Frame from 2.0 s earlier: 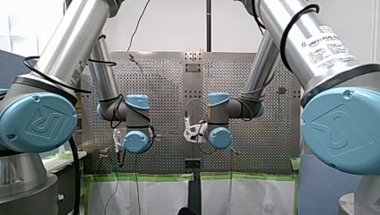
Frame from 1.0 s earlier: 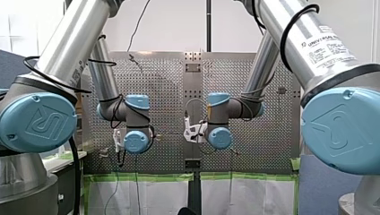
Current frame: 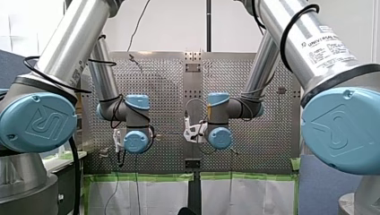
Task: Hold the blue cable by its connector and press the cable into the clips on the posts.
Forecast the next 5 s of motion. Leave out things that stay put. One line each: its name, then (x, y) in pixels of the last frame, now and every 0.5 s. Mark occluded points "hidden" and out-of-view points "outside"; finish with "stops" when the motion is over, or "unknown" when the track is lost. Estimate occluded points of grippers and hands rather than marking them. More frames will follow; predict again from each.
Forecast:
blue cable: (137, 170) (137, 170) (137, 170) (137, 170) (135, 170) (133, 172) (134, 170) (136, 168) (138, 164) (141, 158) (128, 148)
robot's left gripper: (149, 131) (149, 131) (149, 131) (149, 131) (149, 131) (149, 131) (148, 126) (149, 119) (150, 121) (149, 113) (143, 98)
robot's right gripper: (202, 127) (202, 127) (202, 127) (202, 127) (202, 137) (203, 146) (203, 146) (201, 144) (203, 123) (202, 102) (199, 75)

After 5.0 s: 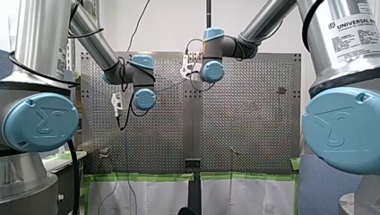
blue cable: (128, 148) (129, 147) (126, 144) (123, 141) (122, 139) (124, 136) (122, 136) (118, 135) (120, 135) (126, 135) (127, 135)
robot's left gripper: (143, 98) (138, 80) (134, 75) (134, 67) (129, 64) (125, 62) (120, 61) (118, 56) (119, 61) (118, 60) (119, 63)
robot's right gripper: (199, 75) (199, 79) (194, 75) (188, 67) (184, 60) (179, 63) (174, 57) (173, 56) (176, 59) (176, 61) (179, 61)

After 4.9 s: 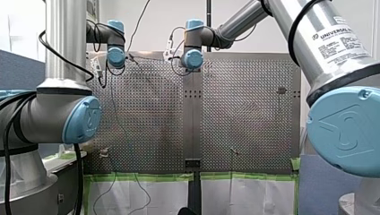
blue cable: (126, 135) (128, 135) (130, 135) (130, 135) (131, 135) (132, 135) (133, 135) (134, 135) (136, 135) (138, 134) (140, 134)
robot's left gripper: (119, 63) (118, 60) (118, 60) (119, 60) (123, 66) (121, 67) (120, 66) (122, 67) (121, 68) (123, 54) (125, 61)
robot's right gripper: (179, 61) (185, 62) (187, 67) (187, 65) (185, 62) (186, 63) (186, 63) (186, 63) (187, 64) (190, 66) (190, 66)

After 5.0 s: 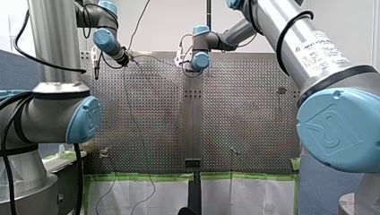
robot's left gripper: (125, 60) (128, 57) (128, 55) (128, 55) (129, 55) (140, 52) (149, 55) (145, 58) (146, 58) (146, 56) (143, 57)

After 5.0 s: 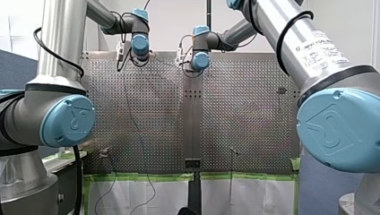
blue cable: (140, 134) (140, 134) (136, 135) (131, 134) (125, 133) (121, 132) (121, 131) (121, 132) (121, 130) (125, 127) (130, 124)
robot's left gripper: (143, 57) (143, 57) (146, 63) (151, 76) (161, 92) (168, 110) (168, 121) (168, 123) (167, 127) (173, 135) (181, 144)
robot's right gripper: (190, 67) (190, 67) (191, 73) (192, 81) (196, 89) (201, 97) (205, 105) (210, 115) (218, 140) (234, 165) (249, 182)

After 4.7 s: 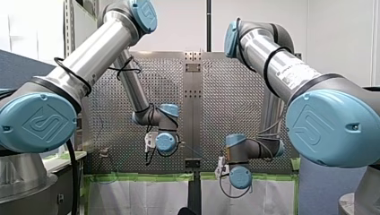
blue cable: (128, 125) (132, 124) (135, 124) (138, 125) (137, 124) (136, 122) (135, 121) (136, 119) (138, 118) (139, 118) (142, 118)
robot's left gripper: (175, 140) (183, 151) (189, 167) (194, 180) (199, 172) (207, 171) (214, 167) (219, 161) (222, 167) (227, 155) (228, 153)
robot's right gripper: (240, 175) (252, 181) (258, 176) (254, 173) (256, 171) (254, 168) (252, 163) (254, 158) (258, 157) (264, 156) (268, 153)

